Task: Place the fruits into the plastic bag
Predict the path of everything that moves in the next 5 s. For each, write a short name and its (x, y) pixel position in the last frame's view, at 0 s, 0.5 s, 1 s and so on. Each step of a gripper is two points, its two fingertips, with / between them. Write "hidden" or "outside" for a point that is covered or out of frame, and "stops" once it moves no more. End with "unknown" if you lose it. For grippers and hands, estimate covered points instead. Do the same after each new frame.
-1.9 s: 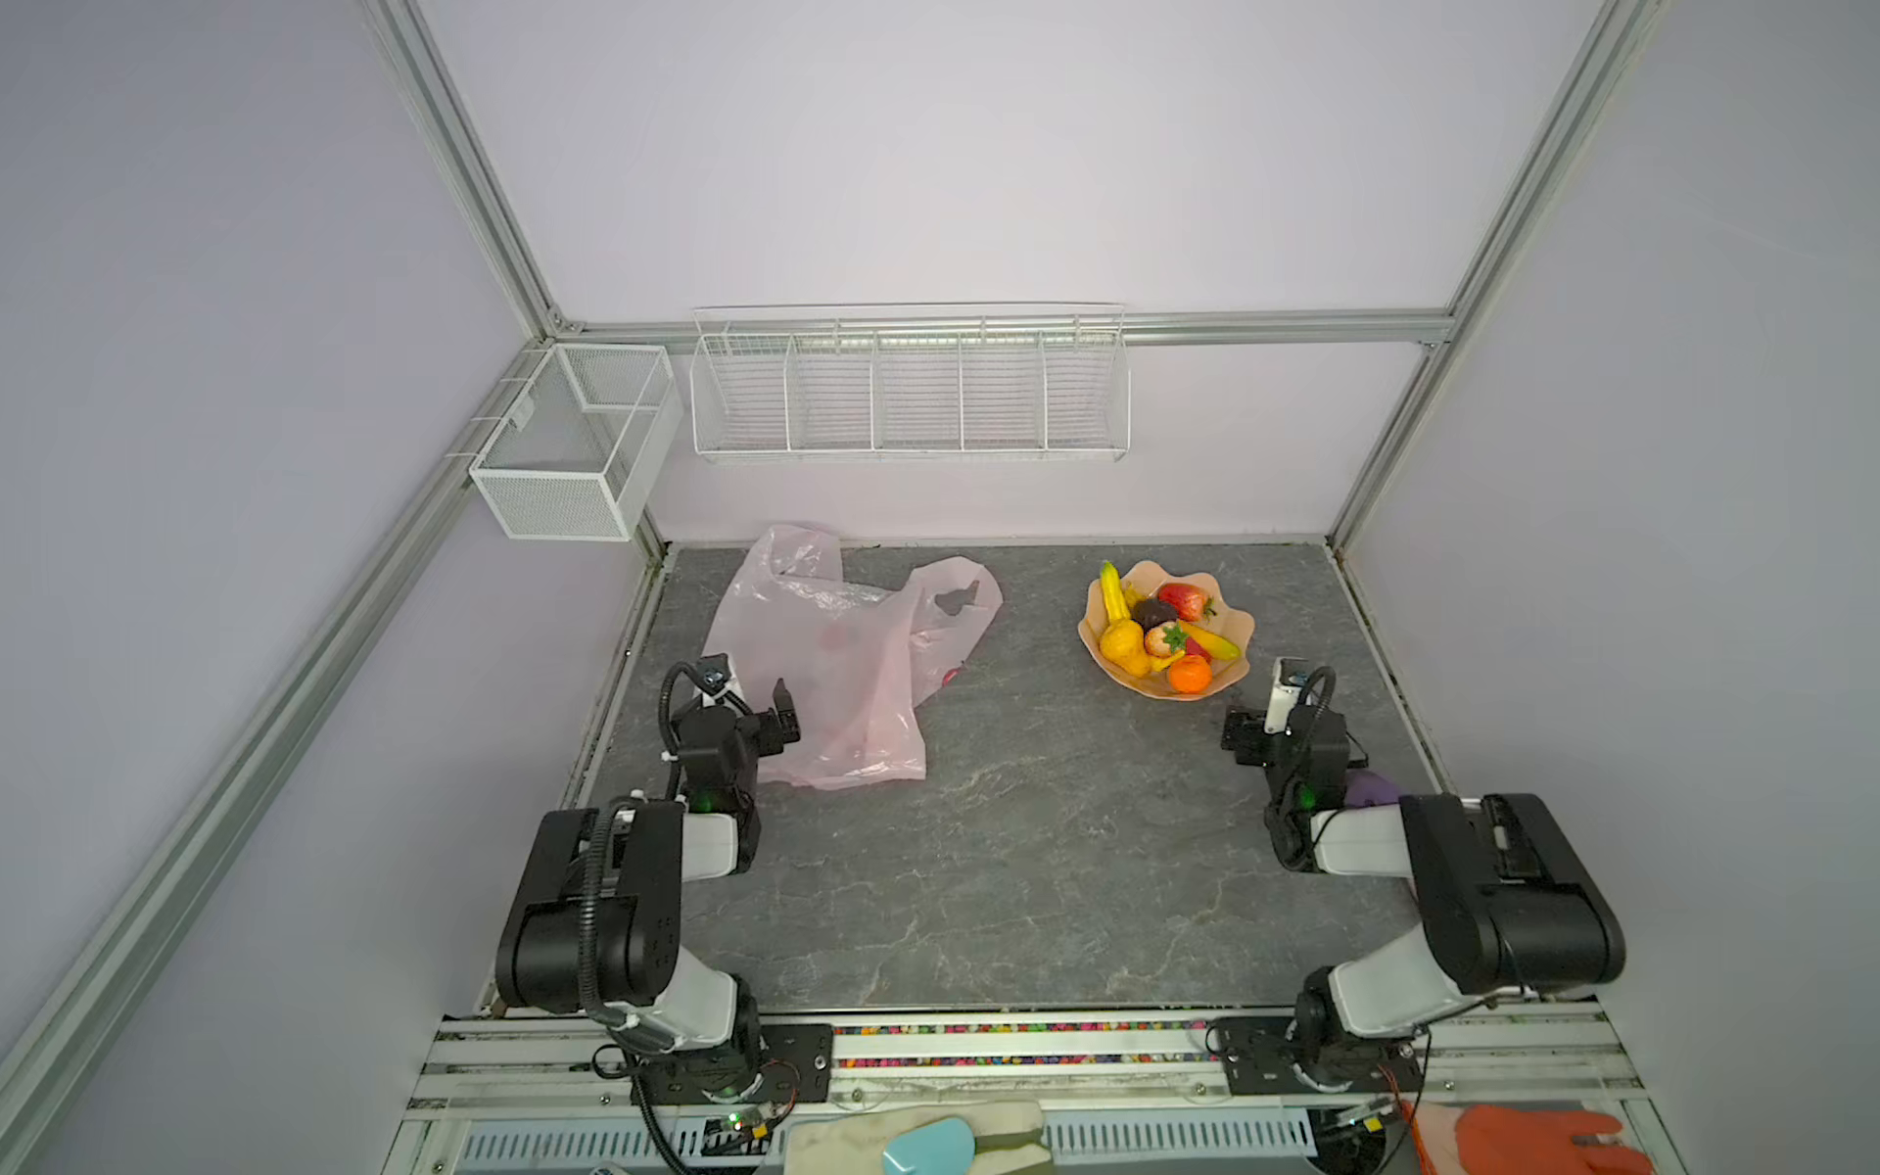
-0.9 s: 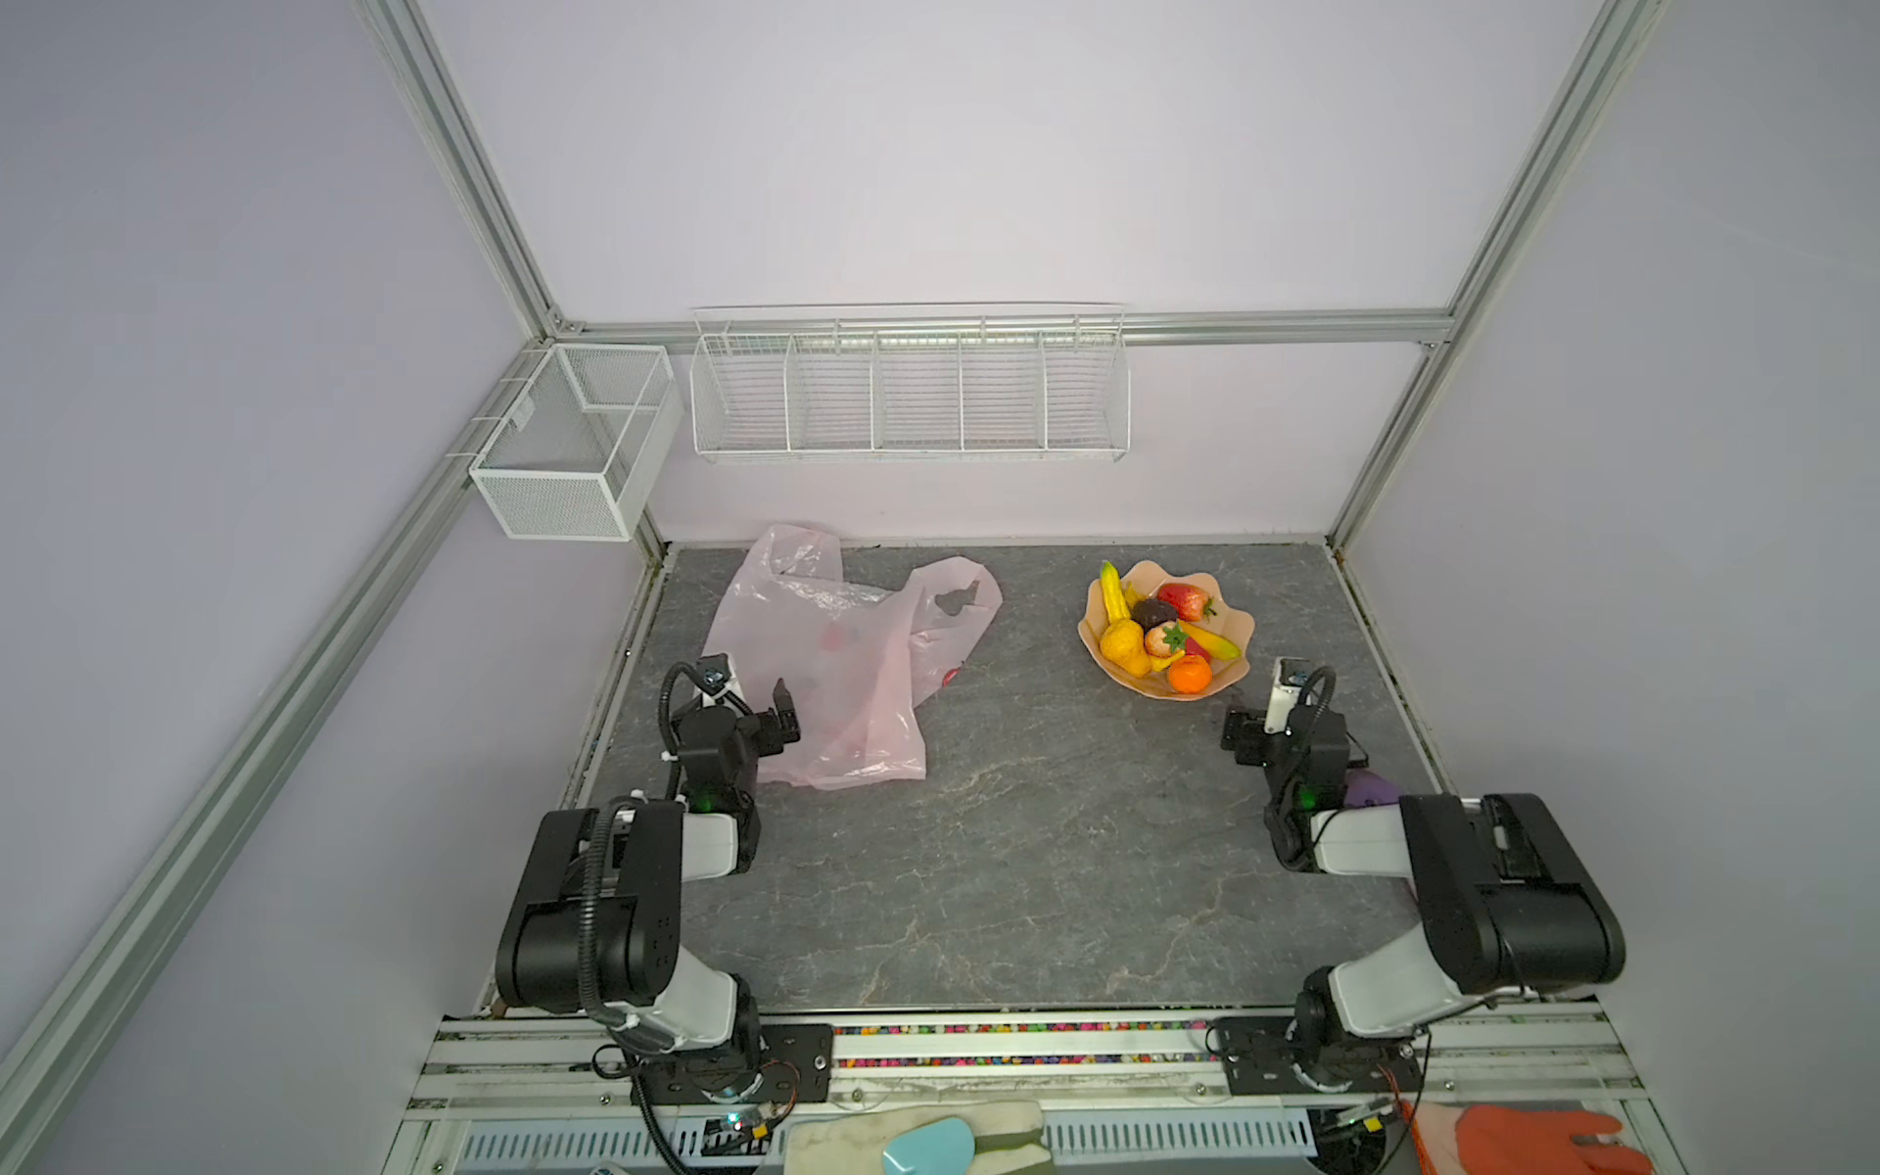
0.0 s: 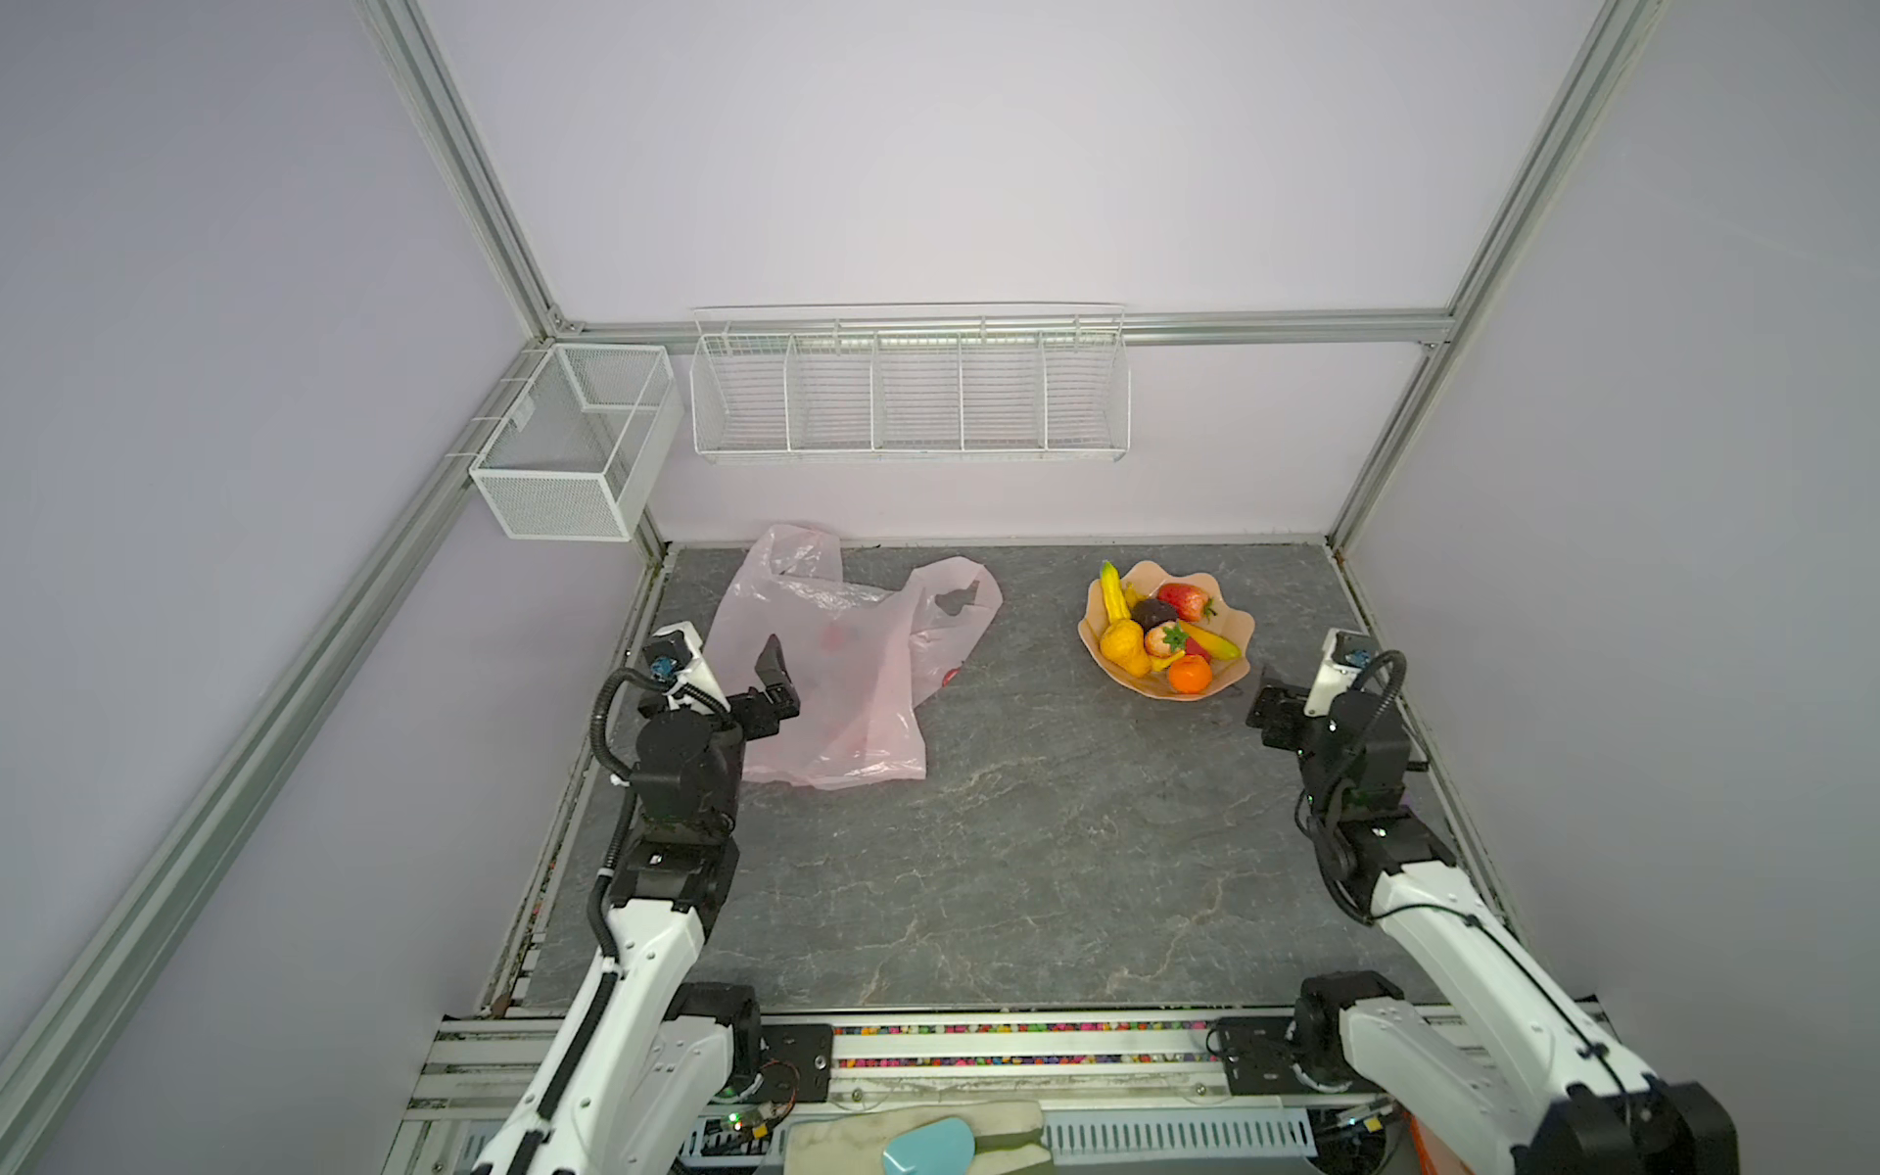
pink plastic bag: (840, 661) (840, 661) (840, 661) (881, 687) (922, 714) (963, 745) (936, 773) (921, 783) (910, 789) stops
robot's left gripper: (692, 661)/(773, 641) (808, 636)/(883, 625) (887, 656)/(941, 656) (898, 710)/(909, 712) (957, 780)/(958, 782) (938, 824)/(939, 826) (876, 793)/(898, 826) (808, 703)/(897, 742) (954, 710)/(1028, 739) (1017, 769)/(1069, 802) (991, 793)/(1022, 818)
robot's right gripper: (1272, 667)/(1345, 683) (1229, 700)/(1291, 717) (1205, 715)/(1261, 733) (1195, 713)/(1248, 735) (1158, 657)/(1207, 672) (1076, 682)/(1116, 675) (986, 785)/(1013, 771) (965, 787)/(1009, 775) (1153, 726)/(1216, 740) (1204, 767)/(1269, 789) (1209, 767)/(1274, 789)

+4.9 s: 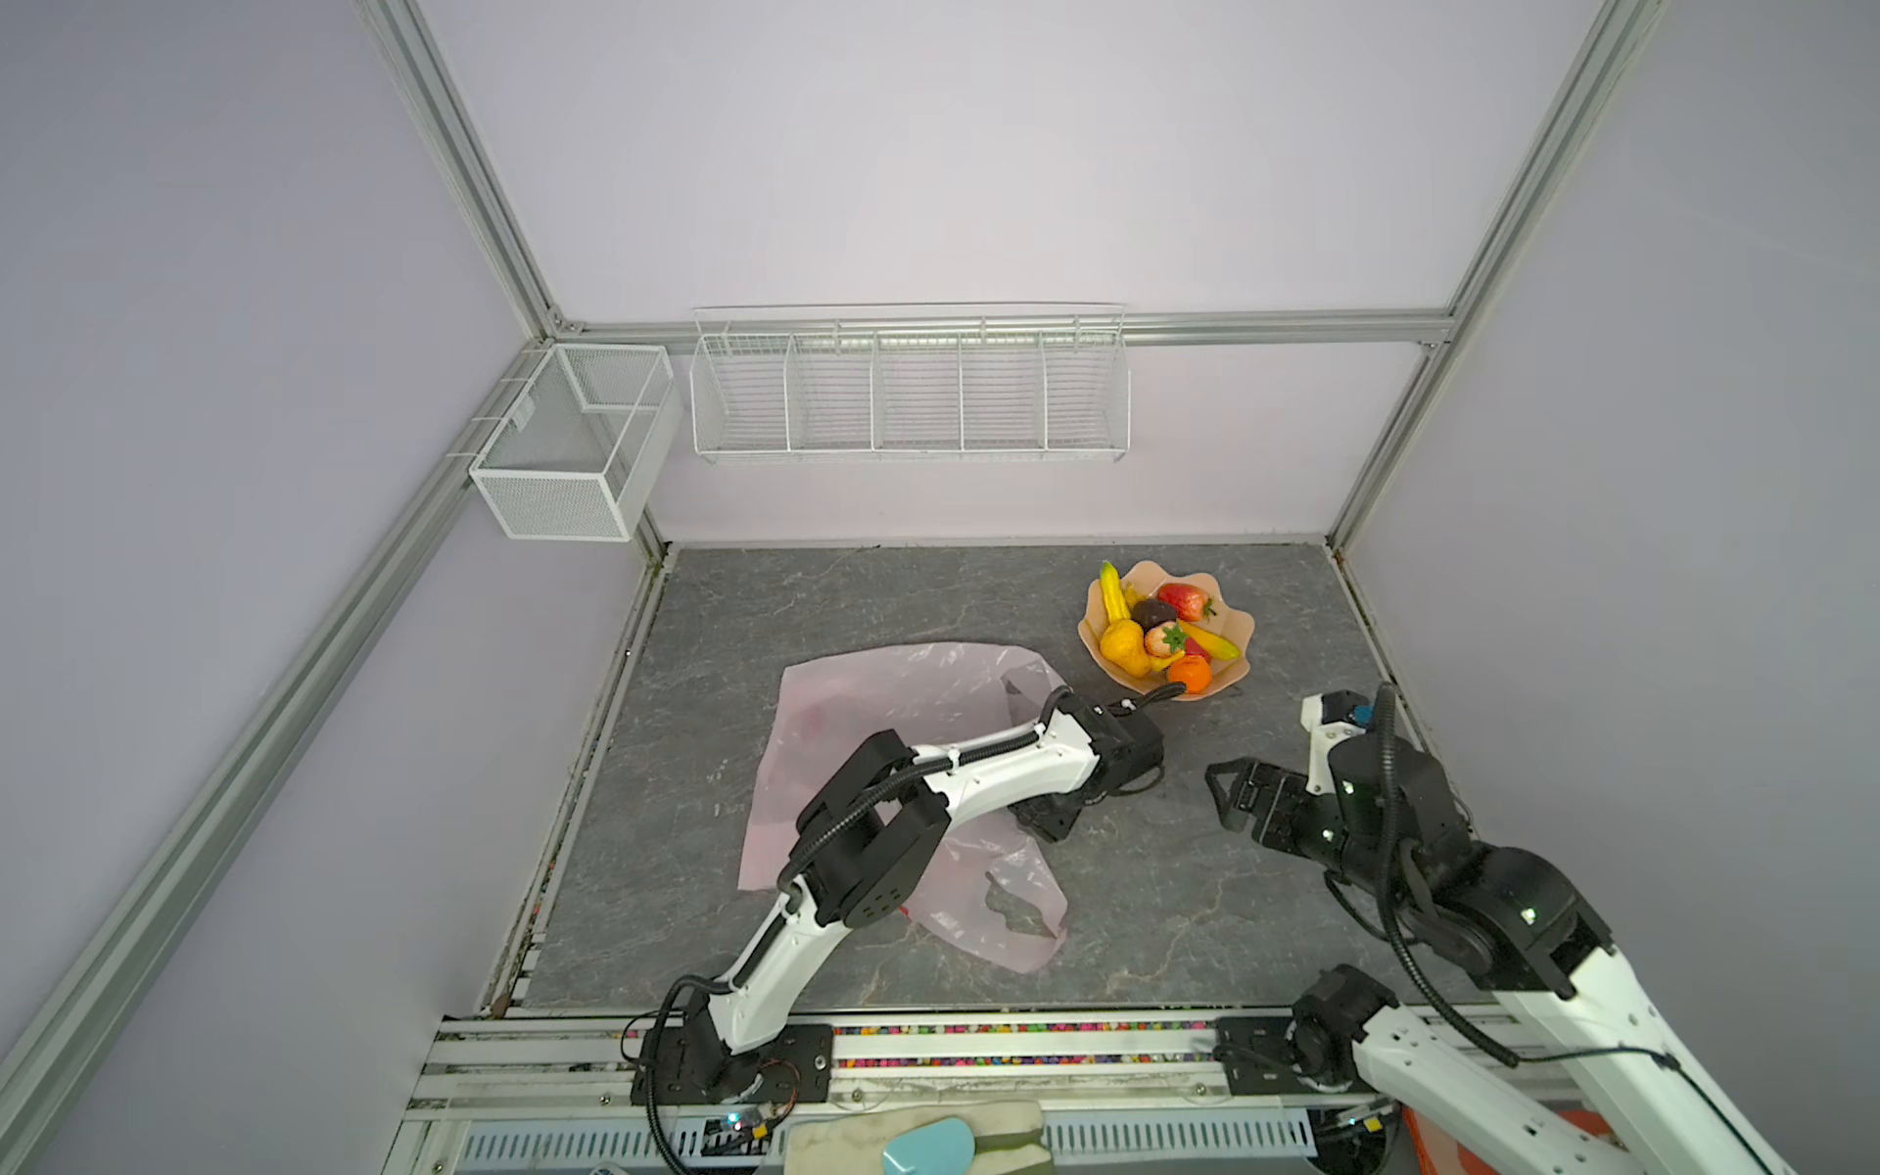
small red-yellow fruit: (1163, 640) (1163, 640) (1163, 640) (1163, 640) (1163, 640) (1163, 640) (1163, 640) (1163, 640) (1170, 634) (1166, 663) (1144, 742)
robot's left gripper: (994, 792)/(1029, 819) (989, 797)/(990, 798) (964, 760)/(966, 760) (935, 753)/(938, 754) (941, 744)/(944, 744) stops
robot's right gripper: (1211, 768)/(1276, 790) (1195, 759)/(1260, 781) (1191, 758)/(1254, 781) (1173, 710)/(1237, 736) (1158, 650)/(1225, 674) (1145, 636)/(1199, 653) (1154, 626)/(1198, 641) (1154, 628)/(1186, 639) (1171, 612)/(1198, 624) (1171, 642)/(1194, 658) (1144, 738)/(1161, 755)

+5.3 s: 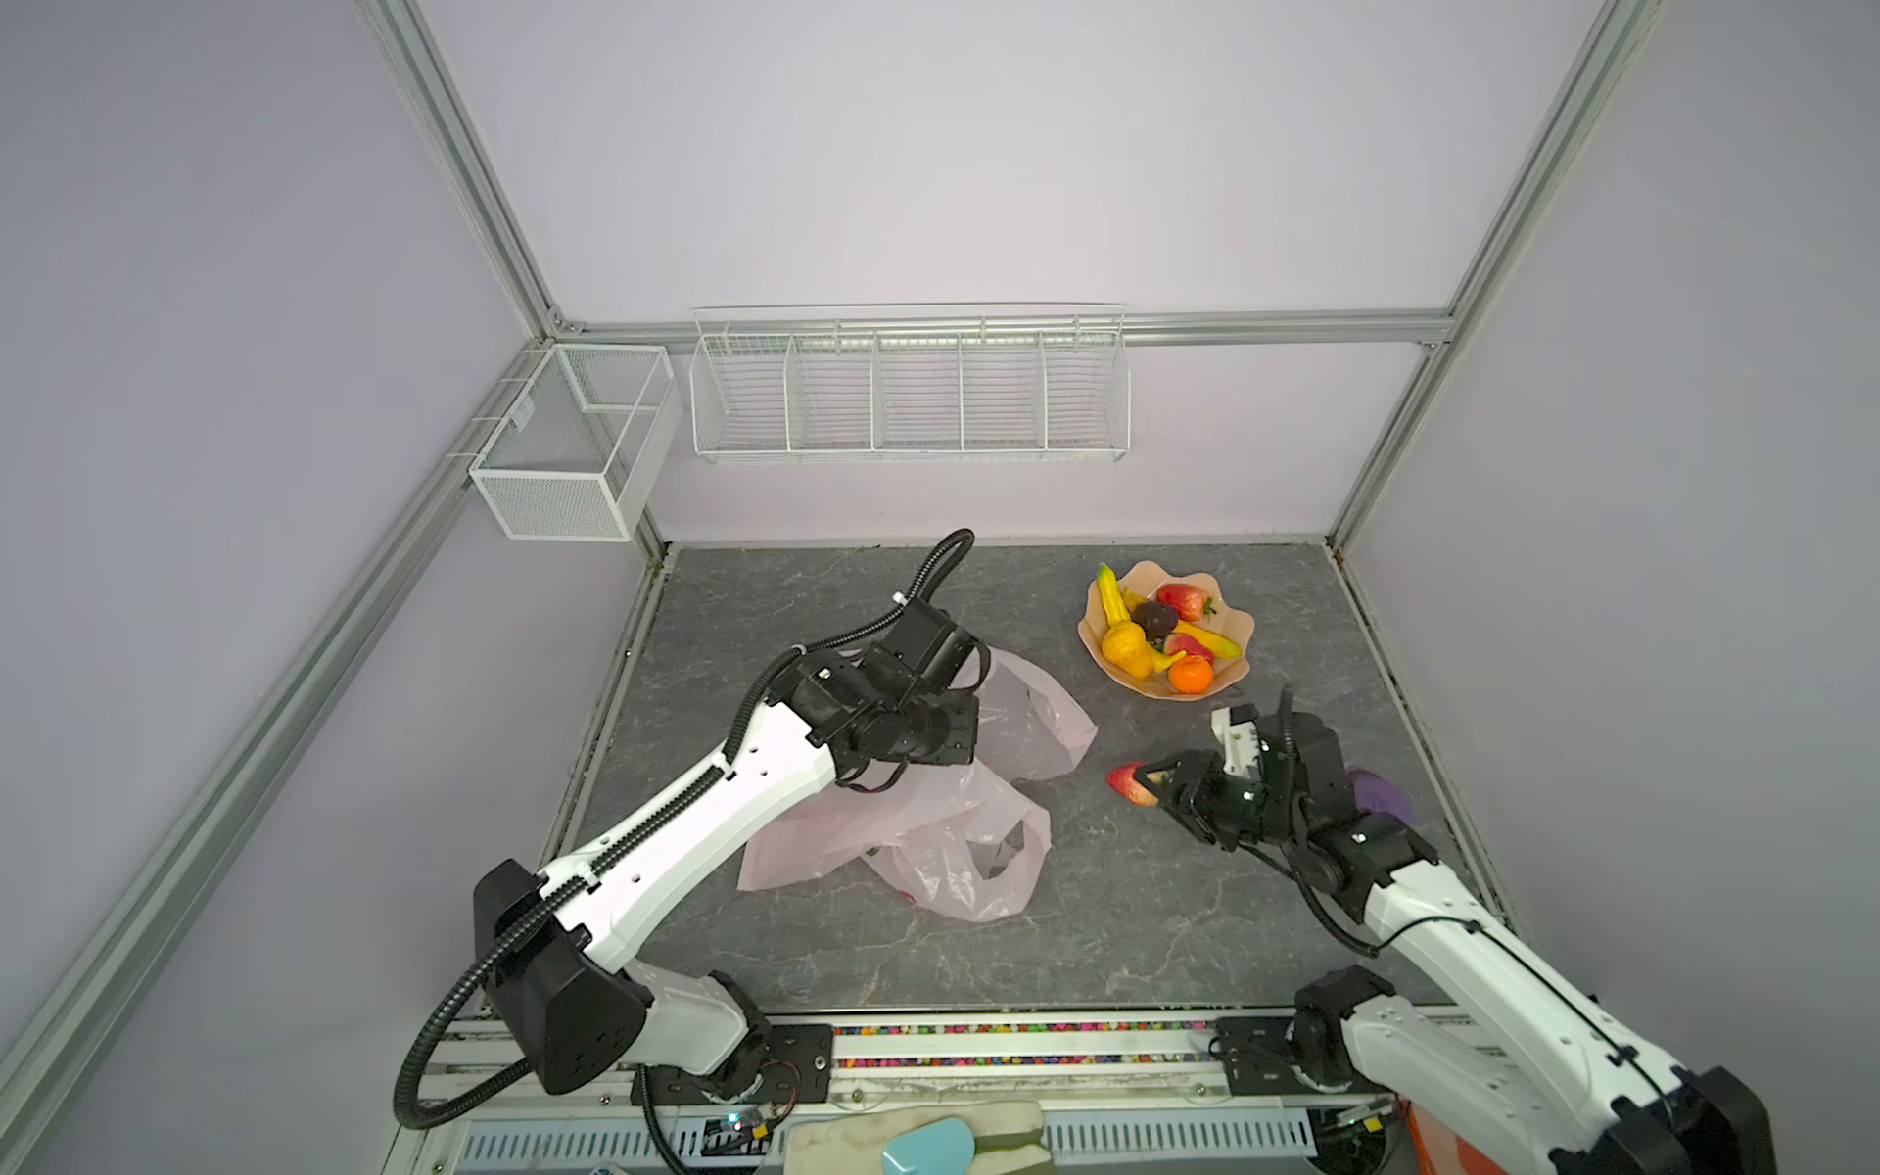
small red-yellow fruit: (1134, 784) (1100, 782) (1040, 784) hidden hidden hidden hidden hidden hidden (996, 775) (996, 775)
robot's right gripper: (1135, 772)/(1150, 790) (1100, 771)/(1112, 788) (1006, 782)/(1020, 797) (932, 779)/(946, 794) (928, 746)/(942, 762) (905, 767)/(920, 782) (880, 761)/(916, 793) (908, 785)/(954, 811) (977, 800)/(1030, 818) (1053, 782)/(1107, 800) (1100, 749)/(1157, 769)

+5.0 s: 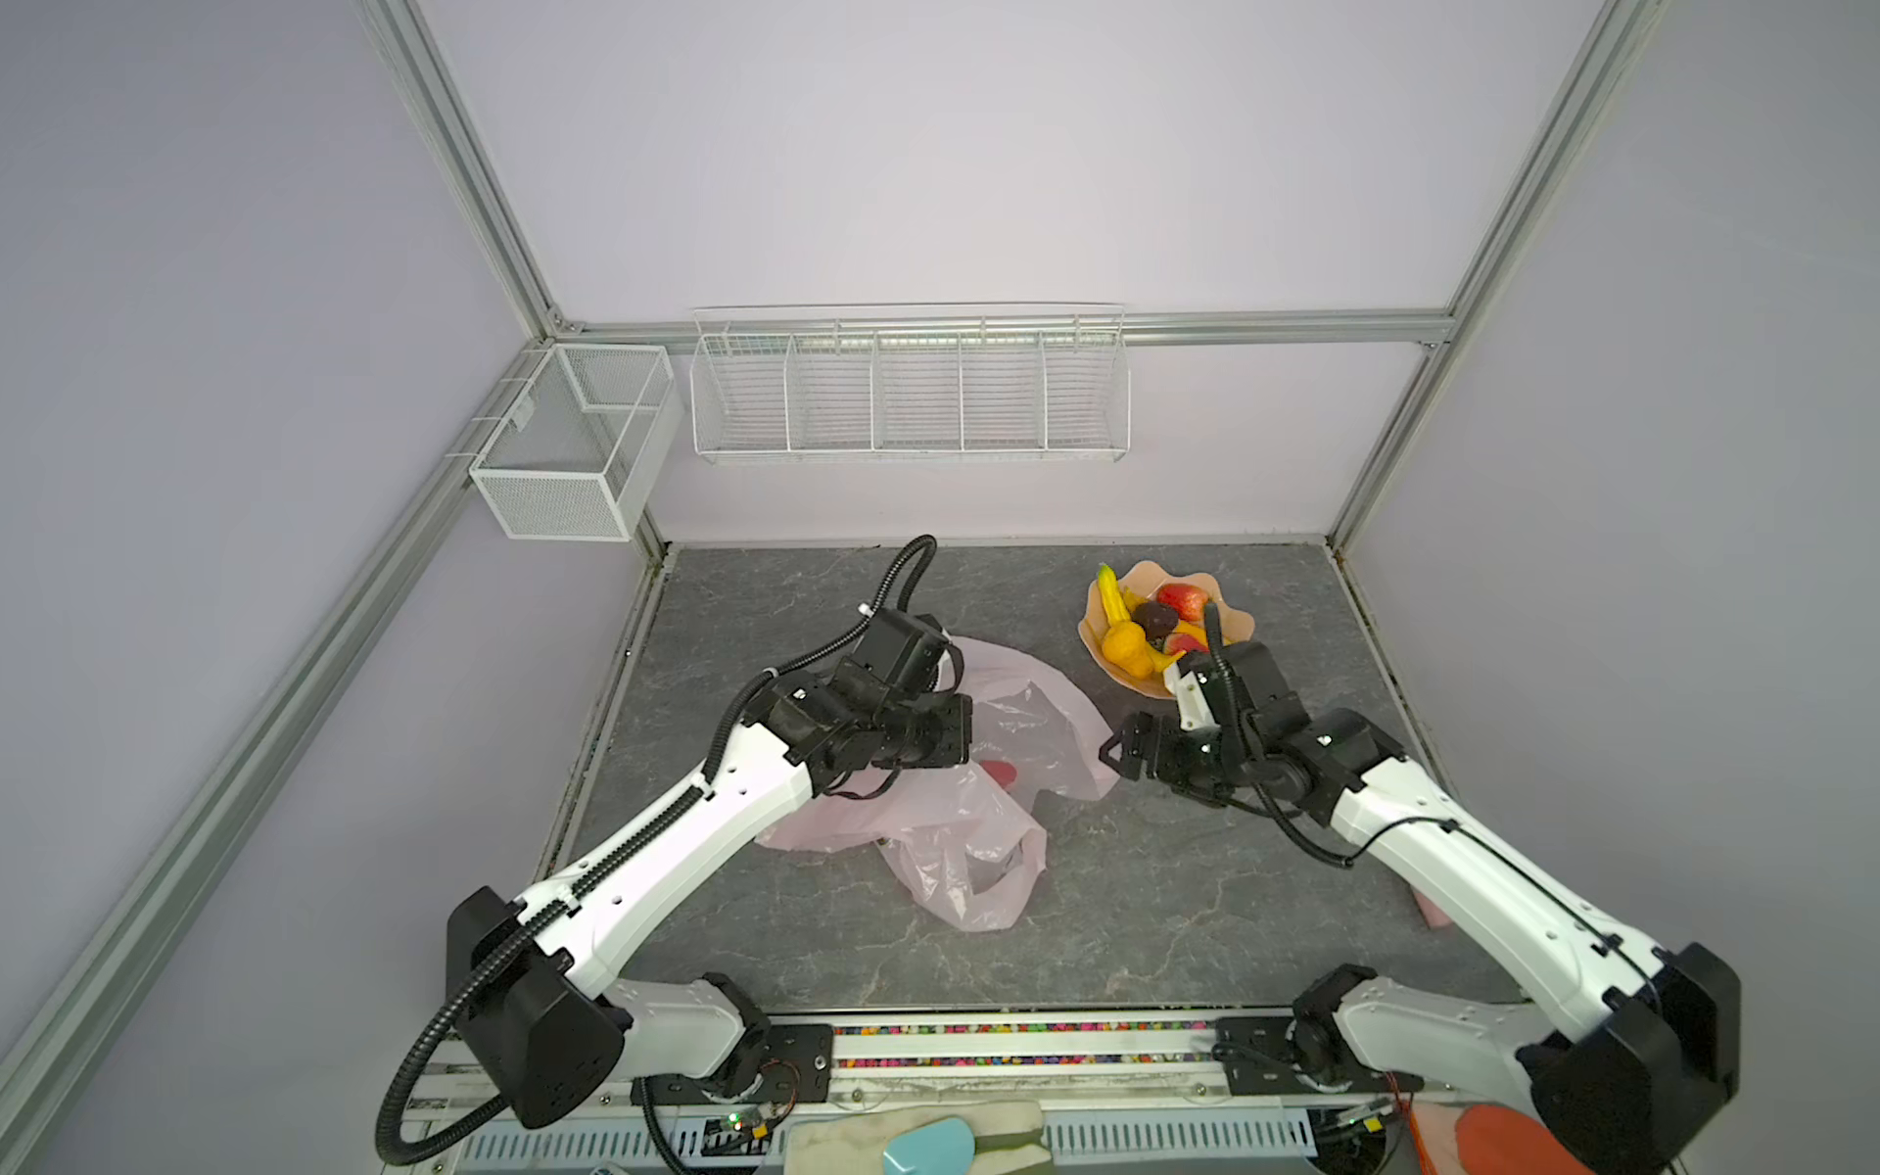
dark purple fruit: (1155, 620) (1155, 620) (1155, 620) (1155, 620) (1155, 620) (1155, 621) (1160, 619) (1174, 622) (1176, 704) (1153, 788) (1104, 808)
robot's right gripper: (1100, 749)/(1157, 769) (1143, 663)/(1204, 687) (1146, 613)/(1207, 637) (1142, 602)/(1190, 622) (1142, 603)/(1180, 619) (1144, 604)/(1174, 617) (1158, 596)/(1187, 610) (1174, 601)/(1204, 617) (1179, 697)/(1205, 714) (1155, 787)/(1176, 805) (1102, 793)/(1118, 812)

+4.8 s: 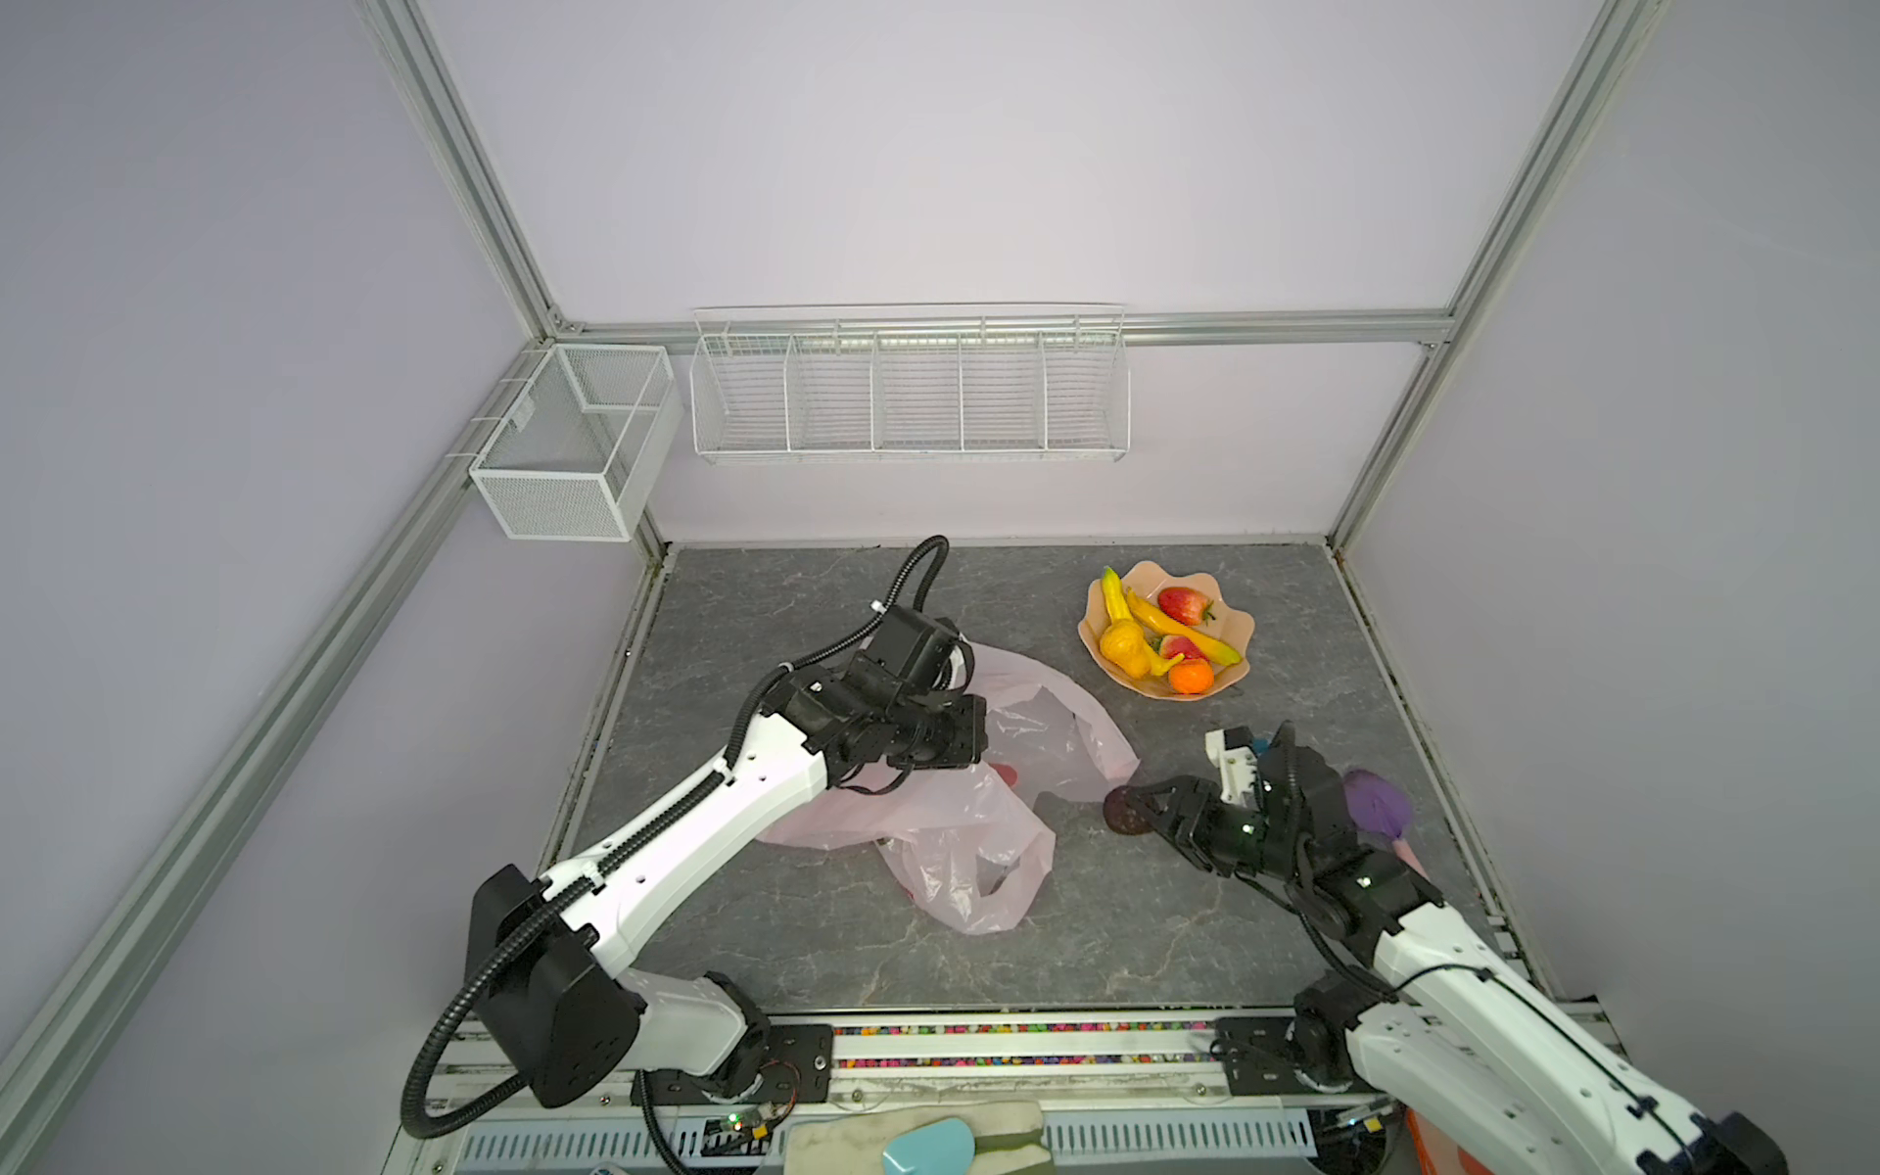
dark purple fruit: (1128, 811) (1057, 802) (1005, 764) hidden hidden hidden hidden hidden hidden hidden hidden
robot's right gripper: (1126, 795)/(1143, 813) (1052, 788)/(1069, 807) (971, 758)/(986, 777) (913, 739)/(930, 759) (906, 751)/(930, 777) (895, 745)/(933, 781) (929, 766)/(975, 796) (973, 793)/(1023, 818) (1018, 802)/(1072, 824) (1080, 775)/(1135, 797) (1128, 706)/(1186, 737)

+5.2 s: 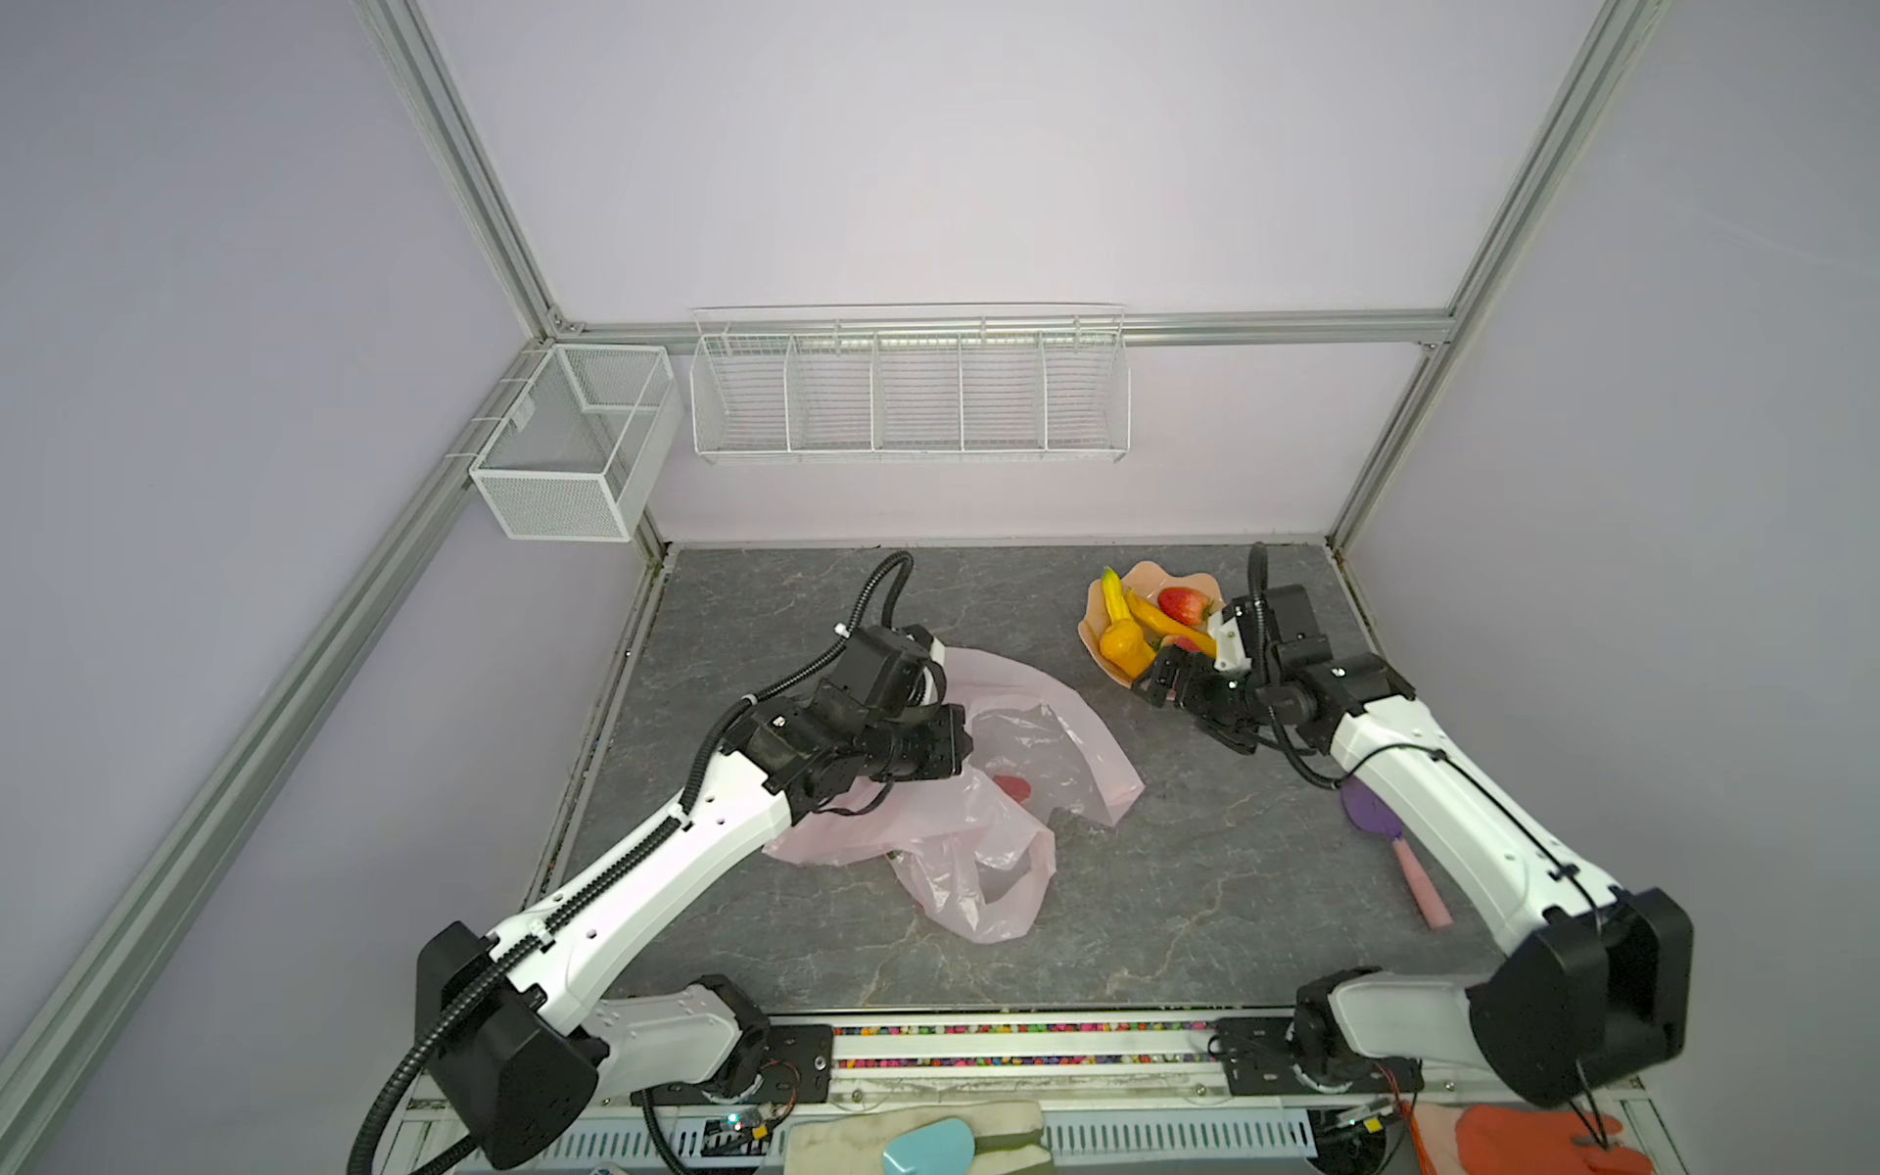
yellow mango: (1125, 646) (1125, 646) (1125, 646) (1125, 646) (1128, 639) (1135, 624) (1146, 643) (1165, 745) (1153, 803) (1113, 846) (1069, 843)
robot's right gripper: (1134, 682)/(1194, 716) (1125, 625)/(1185, 646) (1109, 625)/(1167, 638) (1101, 626)/(1150, 636) (1107, 633)/(1140, 639) (1117, 594)/(1149, 603) (1129, 619)/(1160, 631) (1155, 725)/(1186, 738) (1165, 805)/(1193, 816) (1089, 827)/(1118, 831) (1022, 825)/(1053, 825)

